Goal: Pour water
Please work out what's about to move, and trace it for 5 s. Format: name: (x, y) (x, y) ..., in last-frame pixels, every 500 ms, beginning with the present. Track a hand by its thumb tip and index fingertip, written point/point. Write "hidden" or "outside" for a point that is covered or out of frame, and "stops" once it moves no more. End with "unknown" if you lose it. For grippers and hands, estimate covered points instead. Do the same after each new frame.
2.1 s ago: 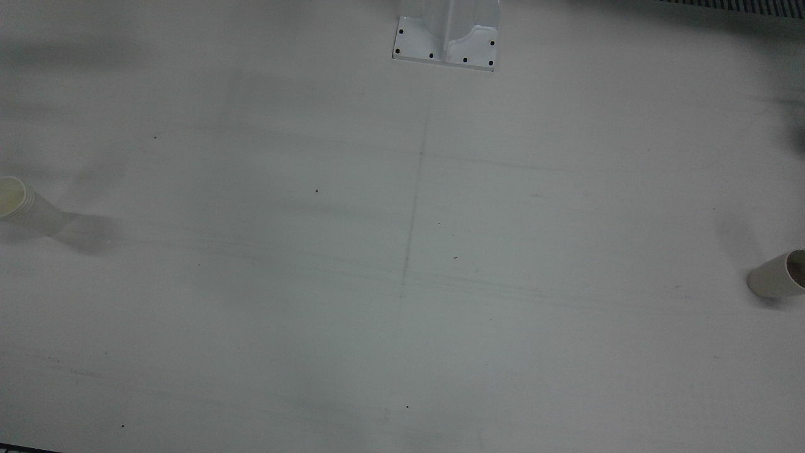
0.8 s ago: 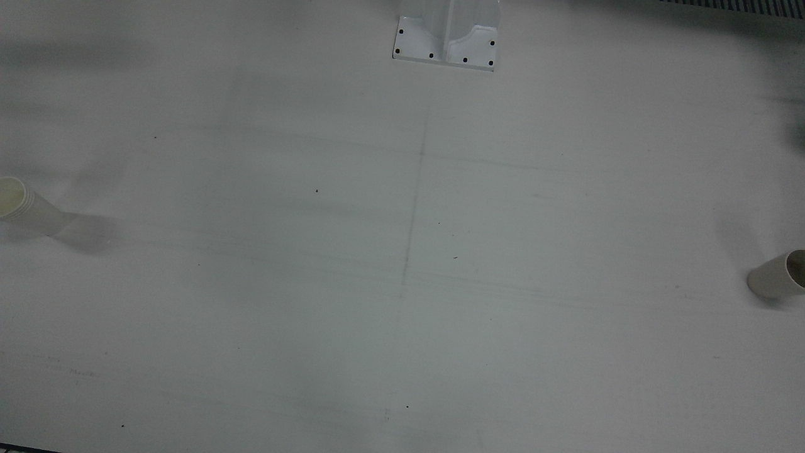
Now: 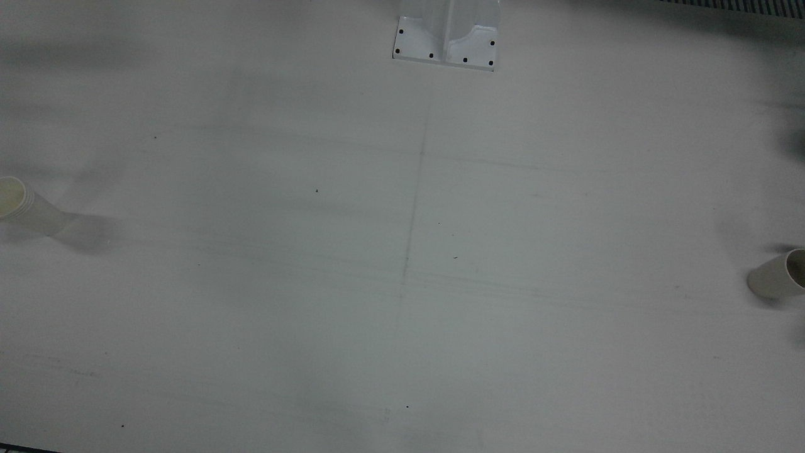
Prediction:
beige cup: (780, 276) (780, 276) (780, 276) (780, 276) (780, 276) (780, 276) (775, 272) (769, 268) (764, 262) (761, 255) (759, 251)
right robot hand: outside outside outside outside outside (772, 244)/(787, 320) (761, 246)/(775, 303) (747, 247)/(760, 284) (739, 241)/(753, 271) (736, 234)/(751, 265) (733, 229)/(749, 261)

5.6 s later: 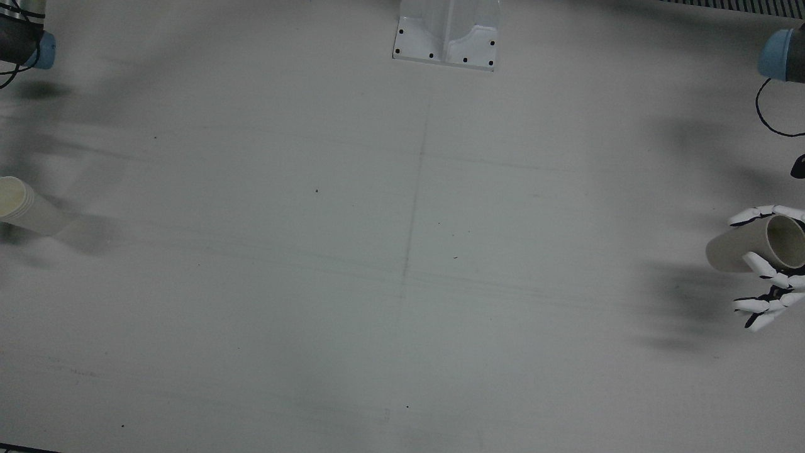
white paper cup: (28, 208) (40, 221) (49, 208) (43, 190) (19, 186) (93, 185) (240, 184) (354, 183) (367, 178) (377, 174) hidden
beige cup: (757, 245) (758, 246) (758, 245) (702, 234) (577, 215) (529, 213) (539, 225) (544, 229) (538, 208) (533, 190) hidden
left robot hand: outside (57, 193)/(54, 239) (58, 174)/(57, 222) (59, 157)/(60, 205) outside outside outside (346, 131)/(387, 207) (359, 131)/(397, 198) (370, 131)/(405, 190) outside
right robot hand: (731, 223)/(746, 255) (732, 225)/(749, 256) (731, 223)/(748, 255) (679, 211)/(688, 243) (559, 191)/(553, 221) (511, 189)/(498, 219) (516, 199)/(503, 232) (522, 202)/(505, 236) (531, 180)/(499, 215) (540, 161)/(494, 196) outside

